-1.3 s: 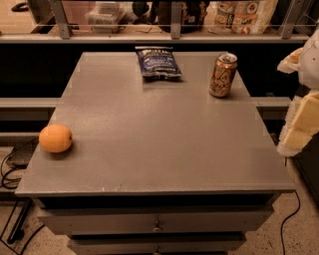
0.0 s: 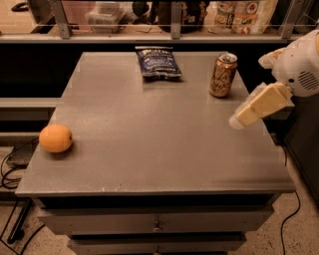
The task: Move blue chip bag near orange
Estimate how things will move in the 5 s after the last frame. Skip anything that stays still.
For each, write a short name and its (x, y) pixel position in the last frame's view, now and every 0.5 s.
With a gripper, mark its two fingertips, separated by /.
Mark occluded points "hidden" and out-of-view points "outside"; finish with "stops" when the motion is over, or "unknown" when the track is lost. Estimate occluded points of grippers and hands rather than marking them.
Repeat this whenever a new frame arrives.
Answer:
robot gripper: (233, 124)/(260, 61) (221, 113)/(250, 59) (209, 104)/(242, 57) (184, 93)/(216, 49) (162, 84)/(194, 45) (148, 77)/(180, 44) (144, 73)/(176, 47) (141, 70)/(172, 51) (143, 71)/(167, 54) (148, 71)/(163, 58) (153, 68)/(159, 61)

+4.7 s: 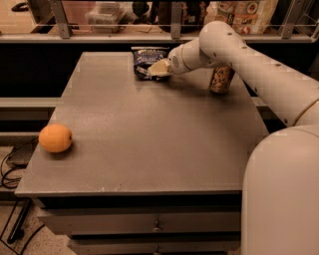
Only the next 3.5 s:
blue chip bag: (152, 63) (150, 65) (138, 67) (124, 73) (113, 91) (106, 109) (106, 124) (108, 134)
robot gripper: (149, 71)/(161, 59) (150, 67)/(156, 61) (141, 67)/(146, 60) (131, 73)/(135, 63) (123, 91)/(127, 79) (118, 108)/(122, 94) (117, 123)/(125, 88) (118, 134)/(129, 79)

